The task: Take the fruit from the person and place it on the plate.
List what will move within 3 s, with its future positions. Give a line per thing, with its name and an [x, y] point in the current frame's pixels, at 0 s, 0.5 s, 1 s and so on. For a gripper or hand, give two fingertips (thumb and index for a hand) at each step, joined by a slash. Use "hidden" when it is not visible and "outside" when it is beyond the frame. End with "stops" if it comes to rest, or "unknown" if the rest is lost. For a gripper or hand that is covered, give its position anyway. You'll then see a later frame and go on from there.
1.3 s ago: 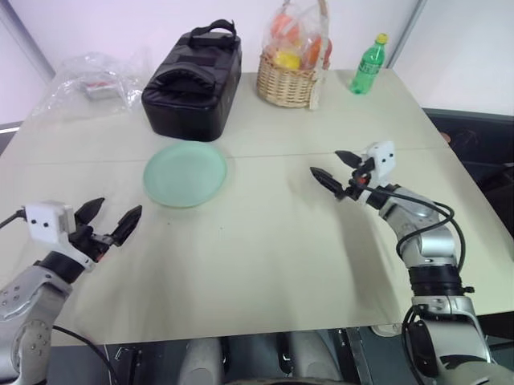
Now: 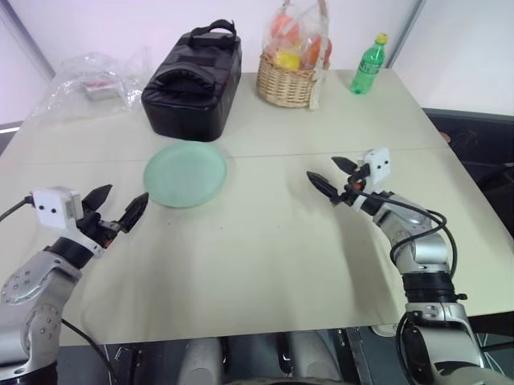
green apple: hidden hidden [196, 87] [198, 85] [198, 84] [195, 85] [184, 126]
left gripper: [112, 184]/[148, 192] [109, 184]/[146, 191] [106, 181]/[144, 189] [129, 138]/[169, 148] [160, 96]/[202, 107] [169, 87]/[211, 96] [164, 127]/[199, 134]
right gripper: [307, 172]/[331, 157] [301, 171]/[323, 155] [295, 170]/[313, 152] [293, 168]/[311, 149] [290, 167]/[309, 150] [288, 169]/[307, 153] [287, 171]/[307, 155]
human hand: outside outside [190, 59]/[215, 105] [192, 57]/[218, 104] [191, 57]/[218, 105] [187, 58]/[216, 107] [272, 100]/[288, 125]

